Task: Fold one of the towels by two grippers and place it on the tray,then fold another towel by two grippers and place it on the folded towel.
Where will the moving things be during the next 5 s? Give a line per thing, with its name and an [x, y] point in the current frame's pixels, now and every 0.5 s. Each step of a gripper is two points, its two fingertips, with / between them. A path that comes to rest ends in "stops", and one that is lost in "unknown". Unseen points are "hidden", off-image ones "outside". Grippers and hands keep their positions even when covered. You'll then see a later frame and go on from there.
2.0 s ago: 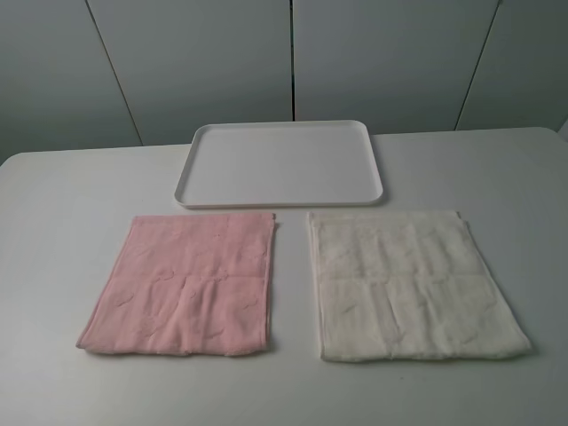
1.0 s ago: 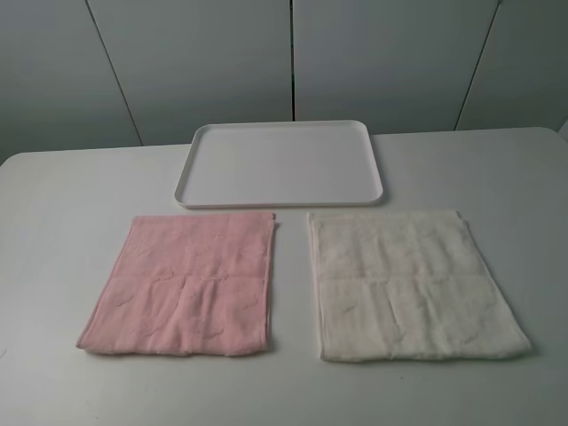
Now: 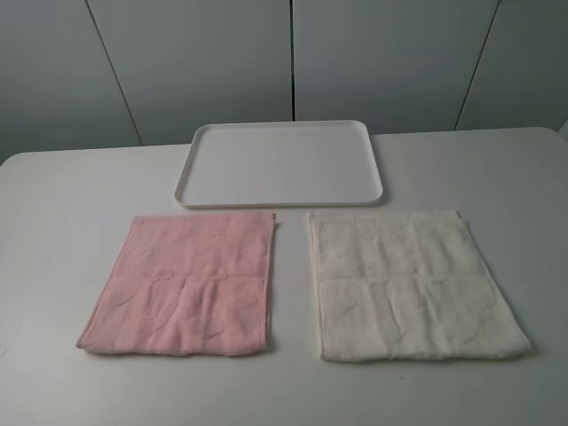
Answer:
left gripper: outside outside outside outside [44, 136]/[48, 115] [187, 216]/[186, 186] [284, 312]/[283, 266] [335, 389]/[333, 334] [336, 398]/[335, 344] stops
right gripper: outside outside outside outside [530, 40]/[534, 62] [518, 71]/[524, 89] [519, 91]/[526, 107] [523, 100]/[531, 117] [536, 124]/[547, 141] [563, 206]/[559, 243] [537, 256]/[552, 329]

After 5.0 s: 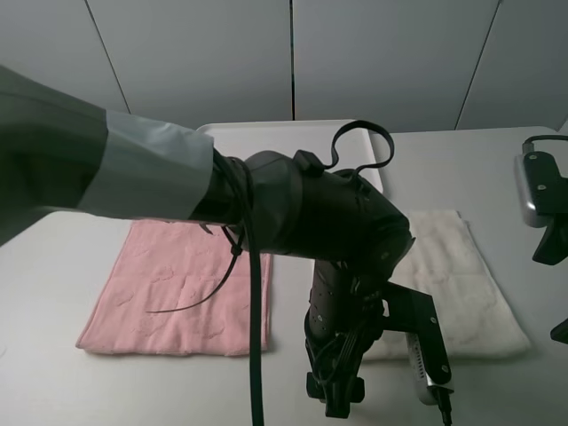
left gripper: [338, 397]/[337, 344] [338, 397]/[337, 344] [338, 397]/[337, 344] [337, 397]/[337, 344] [337, 397]/[337, 344] [339, 396]/[339, 345] [343, 395]/[341, 345] [345, 395]/[343, 349] [346, 390]/[344, 360] [349, 366]/[347, 359] [348, 345]/[346, 339]
right gripper: [534, 260]/[551, 335] [546, 296]/[557, 369] [557, 333]/[563, 402] [543, 335]/[551, 401] [529, 333]/[538, 391] [520, 334]/[527, 375] [515, 338]/[519, 358] [512, 340]/[514, 348] [512, 340]/[514, 348] [509, 337]/[511, 346] [499, 330]/[502, 339]

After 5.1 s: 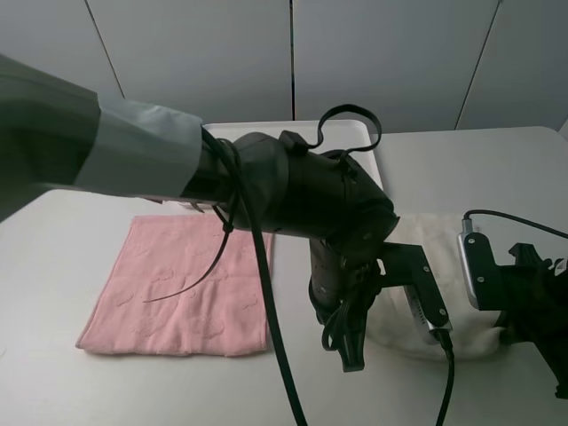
cream towel: [413, 288] [407, 260] [406, 244] [405, 237] [402, 231] [405, 243] stops
left gripper: [348, 340]/[346, 334] [355, 288]/[353, 283] [354, 252]/[353, 247] [351, 234]/[351, 230] [350, 225]/[351, 220] [333, 221]/[345, 204] [291, 214]/[336, 222] [273, 236]/[322, 245] [274, 233]/[322, 244] [275, 229]/[322, 242] [276, 228]/[322, 242]
right gripper: [497, 328]/[500, 337] [489, 282]/[491, 290] [468, 238]/[472, 246] [451, 222]/[455, 230] [440, 216]/[444, 224] [441, 211]/[461, 216] [476, 224]/[545, 224] [480, 228]/[553, 229] [480, 237]/[552, 238] [476, 248]/[549, 250] [476, 251]/[548, 252]

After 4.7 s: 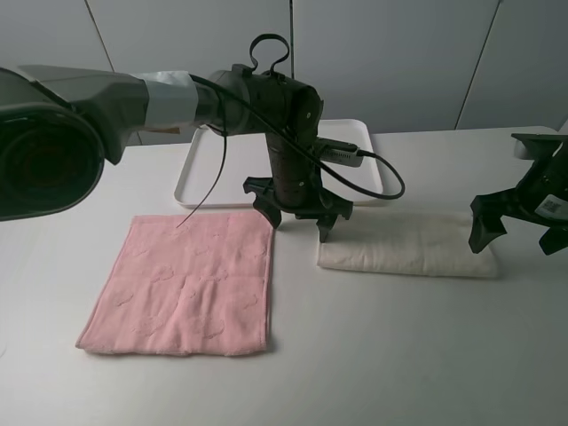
cream towel: [406, 243] [406, 243] [406, 243] [406, 243] [406, 243] [406, 243] [405, 243] [404, 243] [403, 242] [404, 242] [393, 242]
right gripper: [475, 253]/[547, 255] [476, 250]/[548, 250] [471, 251]/[540, 251] [457, 262]/[523, 258] [454, 259]/[518, 253] [457, 258]/[513, 252] [457, 259]/[502, 256] [457, 257]/[488, 255] [459, 256]/[470, 252] [460, 256]/[468, 251] [446, 242]/[455, 238]

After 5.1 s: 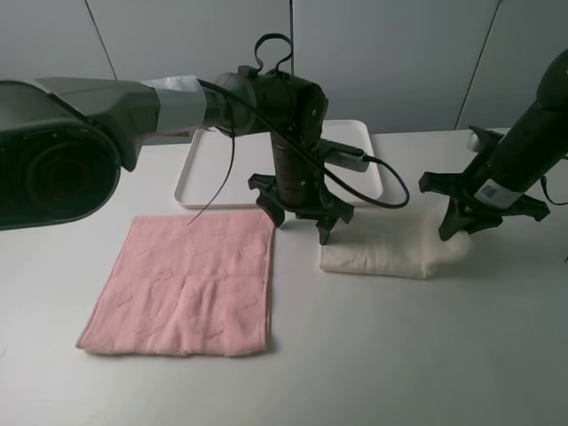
cream towel: [391, 241] [371, 240] [364, 237] [358, 235] [355, 234] [353, 234] [351, 233] [351, 233] [351, 234] [342, 236] [346, 227]
left gripper: [278, 227]/[322, 245] [279, 226]/[322, 245] [276, 229]/[320, 246] [272, 225]/[317, 238] [269, 199]/[313, 209] [266, 174]/[309, 179] [259, 159]/[301, 160] [261, 158]/[303, 157] [263, 159]/[304, 157] [262, 158]/[303, 157] [260, 162]/[299, 166]
right gripper: [443, 240]/[453, 235] [396, 219]/[407, 217] [374, 217]/[385, 218] [356, 214]/[367, 218] [346, 208]/[361, 216] [336, 201]/[355, 215] [350, 191]/[374, 213] [371, 212]/[401, 235] [361, 233]/[389, 248] [358, 244]/[369, 245] [361, 230]/[372, 230]

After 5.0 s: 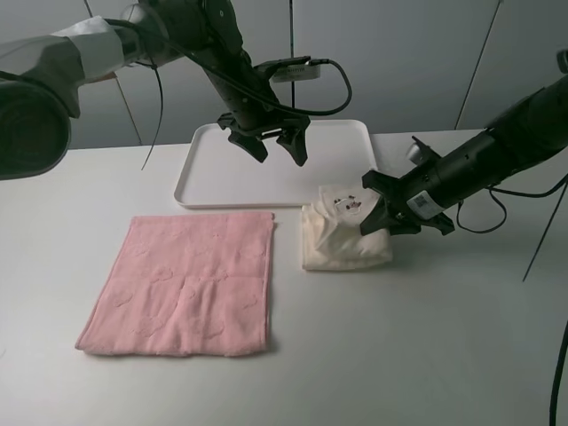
cream towel: [346, 230] [345, 186] [310, 105] [280, 86] [274, 113] [284, 142] [286, 146] stops
left gripper: [262, 162]/[301, 166] [228, 163]/[268, 167] [153, 190]/[196, 197] [124, 201]/[168, 209] [126, 201]/[170, 208] [127, 201]/[171, 208] [127, 203]/[171, 209] [121, 207]/[163, 214] [97, 220]/[130, 233] [77, 240]/[99, 250] [76, 261]/[80, 230]
right gripper: [361, 233]/[372, 233] [359, 185]/[369, 185] [324, 102]/[334, 103] [292, 84]/[302, 85] [279, 108]/[297, 116] [279, 131]/[310, 151] [319, 118]/[362, 132] [369, 71]/[425, 72] [409, 129]/[470, 122] [401, 148]/[429, 153] [360, 210]/[372, 221]

